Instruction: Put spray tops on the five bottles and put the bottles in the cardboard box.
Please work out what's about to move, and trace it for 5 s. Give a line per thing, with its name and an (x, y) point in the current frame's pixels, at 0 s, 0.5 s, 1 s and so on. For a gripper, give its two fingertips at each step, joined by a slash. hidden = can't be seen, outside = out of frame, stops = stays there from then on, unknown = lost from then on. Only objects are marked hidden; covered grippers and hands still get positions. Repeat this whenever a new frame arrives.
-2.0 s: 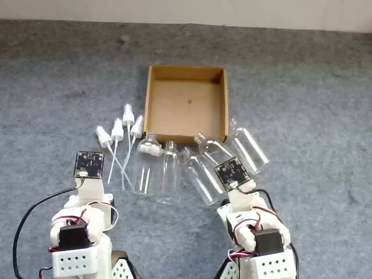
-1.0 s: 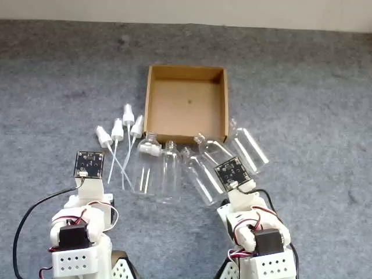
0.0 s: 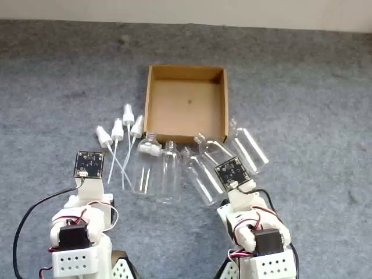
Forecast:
clear plastic bottle: (248, 148) (248, 148) (251, 146) (251, 146) (251, 146) (252, 146) (262, 156) (311, 163) hidden hidden hidden
left gripper: (93, 181)/(98, 181) (93, 181)/(98, 181) (93, 181)/(98, 181) (93, 181)/(98, 181) (93, 181)/(98, 181) (93, 181)/(98, 181) (93, 181)/(98, 181) (93, 181)/(98, 181) (73, 179)/(78, 181) (57, 157)/(65, 159) (74, 125)/(91, 125)
right gripper: (224, 187)/(228, 185) (224, 188)/(234, 184) (234, 178)/(251, 172) (243, 160)/(264, 153) (234, 143)/(256, 132) (237, 145)/(258, 133) (250, 156)/(269, 144) (300, 163)/(320, 159) (308, 169)/(328, 166) stops

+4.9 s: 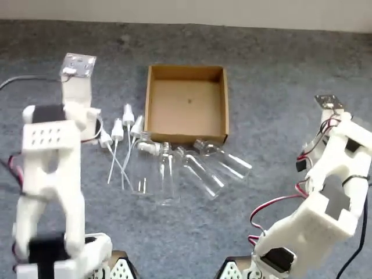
white spray top: (110, 149) (109, 151) (107, 153) (103, 158) (103, 167) (103, 169) (105, 169) (104, 185) (104, 189) stops
left gripper: (73, 123)/(90, 124) (78, 131)/(95, 128) (84, 138)/(99, 132) (90, 143)/(104, 136) (100, 146)/(113, 146) (103, 146)/(115, 148) (104, 148)/(116, 150) (102, 163)/(113, 164) (102, 168)/(113, 169) stops
right gripper: (306, 170)/(327, 169) (305, 171)/(326, 169) (305, 172)/(326, 170) (304, 172)/(325, 171) (304, 174)/(325, 172) (304, 174)/(325, 172) (304, 174)/(325, 172) (303, 184)/(328, 182) (296, 179)/(322, 176) (295, 177)/(320, 174) (297, 184)/(319, 179)

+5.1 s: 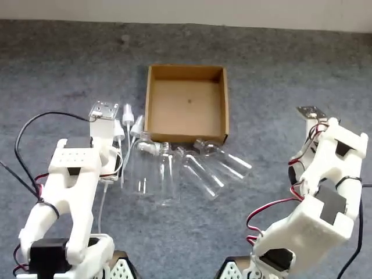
clear plastic bottle: hidden hidden hidden (231, 133) (186, 163) (171, 177) (172, 177) (182, 170) (190, 167) (188, 167) (181, 171)
white spray top: (105, 189) (105, 189) (102, 171) (89, 127) (74, 105) (84, 112) (117, 124) (148, 131) (171, 138) (174, 140) (172, 148)
left gripper: (102, 168)/(113, 170) (102, 168)/(113, 170) (97, 146)/(109, 148) (79, 106)/(93, 105) (59, 95)/(75, 92) (68, 107)/(85, 103) (101, 118)/(118, 116) (132, 125)/(150, 127) (156, 133)/(175, 137) (152, 132)/(171, 138) (135, 124)/(154, 129)
right gripper: (298, 185)/(319, 180) (298, 186)/(319, 181) (274, 159)/(296, 153) (217, 140)/(242, 129) (167, 166)/(193, 151) (148, 178)/(175, 162) (149, 178)/(175, 160) (159, 169)/(184, 149) (166, 164)/(187, 139) (164, 164)/(186, 139) (161, 164)/(187, 150)

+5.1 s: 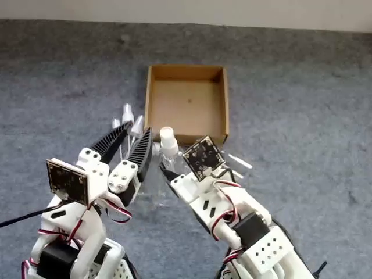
clear plastic bottle: (179, 171) (185, 169) (191, 167) (197, 148) (191, 108) (174, 97) (168, 111) (175, 92) (174, 76) (169, 73) (166, 72)
white spray top: (171, 151) (174, 149) (176, 147) (183, 125) (184, 77) (167, 60) (162, 77) (174, 60) (173, 47) (167, 48) (164, 49)
left gripper: (131, 121)/(151, 127) (134, 119)/(151, 124) (136, 117)/(151, 121) (143, 118)/(156, 123) (153, 122)/(172, 132) (155, 126)/(184, 142) (155, 130)/(183, 144) (142, 120)/(168, 130) (116, 108)/(131, 112) (105, 104)/(113, 105) (105, 104)/(114, 105)
right gripper: (160, 164)/(187, 153) (162, 162)/(188, 150) (164, 160)/(190, 147) (171, 139)/(197, 127) (170, 96)/(199, 90) (152, 84)/(183, 78) (146, 96)/(177, 89) (156, 75)/(185, 71) (158, 59)/(184, 57) (155, 59)/(179, 57) (152, 62)/(176, 58)

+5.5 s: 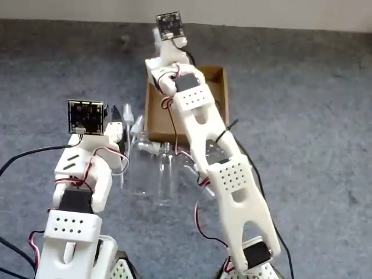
clear plastic bottle: (225, 159) (225, 159) (225, 159) (225, 159) (225, 159) (225, 159) (225, 159) (230, 160) (256, 163) (282, 167) (302, 170)
clear plastic bottle: (144, 164) (144, 164) (143, 164) (142, 164) (141, 164) (140, 164) (139, 164) (139, 165) (138, 165) stops
left gripper: (106, 104)/(115, 105) (107, 104)/(115, 105) (104, 105)/(112, 106) (89, 109)/(97, 109) (85, 125)/(94, 126) (88, 143)/(100, 144) (89, 135)/(105, 136) (90, 135)/(107, 137) (91, 132)/(108, 133) (92, 128)/(110, 129) (96, 126)/(113, 127)
right gripper: (149, 64)/(174, 59) (147, 61)/(175, 55) (150, 59)/(179, 53) (167, 62)/(194, 55) (193, 93)/(220, 83) (218, 139)/(243, 125) (213, 164)/(236, 150) (217, 168)/(239, 154) (243, 171)/(265, 159) (269, 174)/(290, 164) (290, 177)/(311, 167)

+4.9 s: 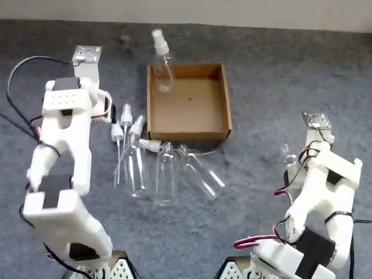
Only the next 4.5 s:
clear plastic bottle: (302, 170) (302, 170) (301, 174) (300, 175) hidden hidden hidden hidden (210, 141) (170, 172)
white spray top: (118, 144) (110, 147) (101, 155) (94, 168) (99, 184) (99, 184) (99, 184) (96, 163) (93, 119) (78, 103)
left gripper: (93, 125)/(110, 126) (105, 129)/(120, 130) (102, 134)/(113, 137) (96, 148)/(107, 151) (101, 167)/(112, 170) (101, 167)/(112, 170) (101, 167)/(112, 170) (93, 145)/(104, 148) (85, 105)/(101, 105) (59, 88)/(78, 80)
right gripper: (290, 177)/(311, 167) (290, 177)/(311, 168) (289, 178)/(312, 169) (282, 174)/(309, 168) (270, 169)/(297, 164) (280, 171)/(303, 164) (282, 176)/(303, 168) (278, 149)/(300, 145) (196, 148)/(220, 134) (148, 176)/(174, 158)

